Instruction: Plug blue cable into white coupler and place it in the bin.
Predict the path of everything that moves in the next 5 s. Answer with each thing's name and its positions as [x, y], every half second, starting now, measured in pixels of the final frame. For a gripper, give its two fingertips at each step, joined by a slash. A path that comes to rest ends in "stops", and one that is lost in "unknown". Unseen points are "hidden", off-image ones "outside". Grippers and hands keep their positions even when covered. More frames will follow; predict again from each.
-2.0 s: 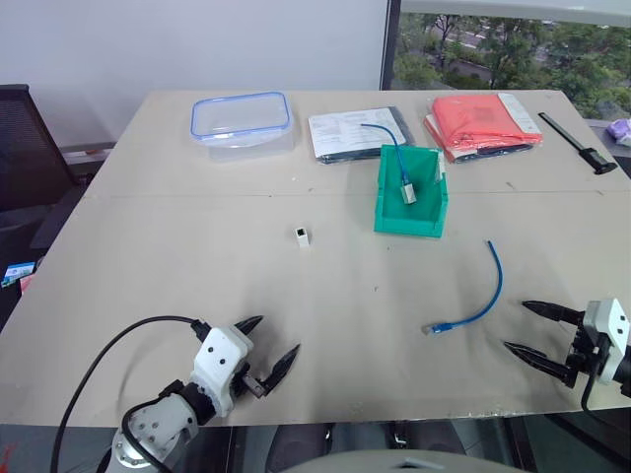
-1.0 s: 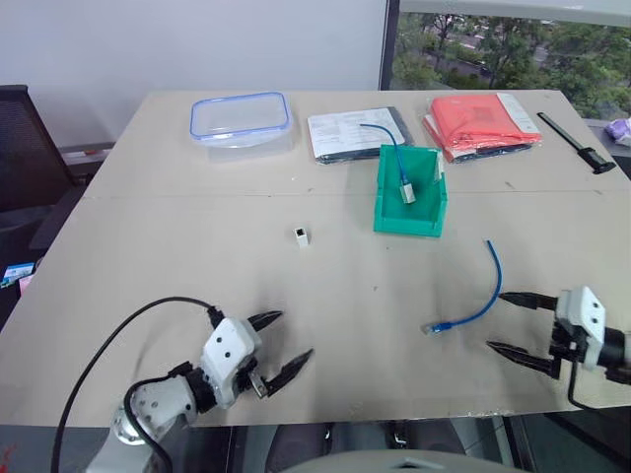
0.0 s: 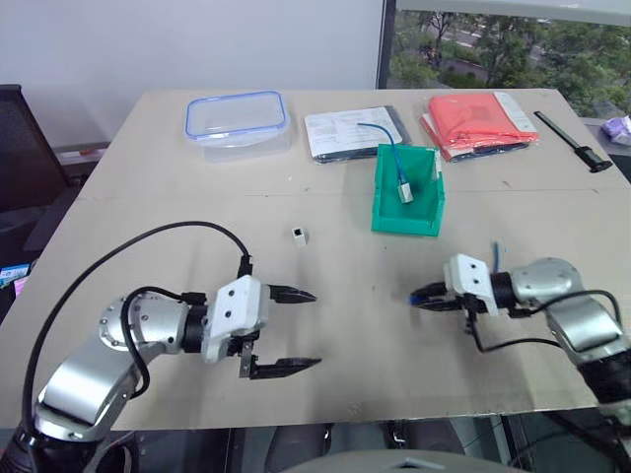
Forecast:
blue cable: [463, 287] [428, 278] [428, 278] [428, 278] [432, 280] [447, 269] [453, 255] [460, 244] [468, 232] [464, 224] [457, 223]
left gripper: [317, 299]/[321, 360] [314, 277]/[323, 329] [358, 280]/[367, 322] [376, 272]/[377, 313] [380, 286]/[381, 292] [403, 282]/[404, 287] [410, 270]/[409, 276] [387, 255]/[394, 263] [346, 235]/[363, 245] [281, 233]/[313, 241] [288, 234]/[317, 238]
right gripper: [410, 294]/[411, 305] [375, 265]/[374, 296] [444, 283]/[426, 323] [445, 288]/[425, 335] [448, 281]/[426, 327] [425, 273]/[410, 298] [414, 261]/[407, 275] [415, 250]/[411, 256] [418, 241]/[413, 246] [412, 235]/[407, 239] [405, 235]/[400, 238]

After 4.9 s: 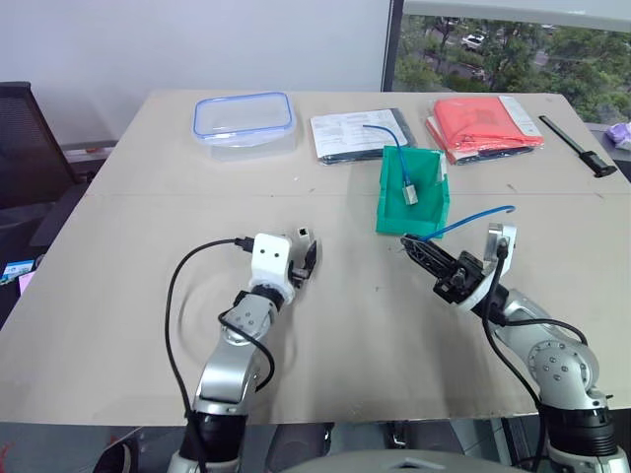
blue cable: [457, 223] [457, 223] [464, 190] [470, 158] [448, 165] [447, 171] [437, 176] [425, 181] [412, 185] [440, 111] [435, 135]
white coupler: [302, 236] hidden hidden [359, 194] [358, 201] [359, 204] hidden hidden hidden [398, 170] [405, 200]
left gripper: [287, 236]/[315, 239] [294, 230]/[321, 233] [327, 205]/[347, 211] [361, 181]/[372, 190] [360, 188]/[371, 198] [361, 192]/[372, 201] [357, 209]/[372, 223] [352, 231]/[371, 250] [346, 252]/[371, 277] [328, 212]/[356, 235] [332, 196]/[361, 218]
right gripper: [405, 235]/[400, 238] [404, 235]/[399, 238] [390, 205]/[384, 212] [377, 175]/[370, 185] [360, 182]/[353, 192] [363, 187]/[356, 197] [360, 203]/[354, 212] [355, 222]/[350, 231] [350, 241]/[346, 250] [389, 165]/[387, 172] [400, 151]/[395, 157]

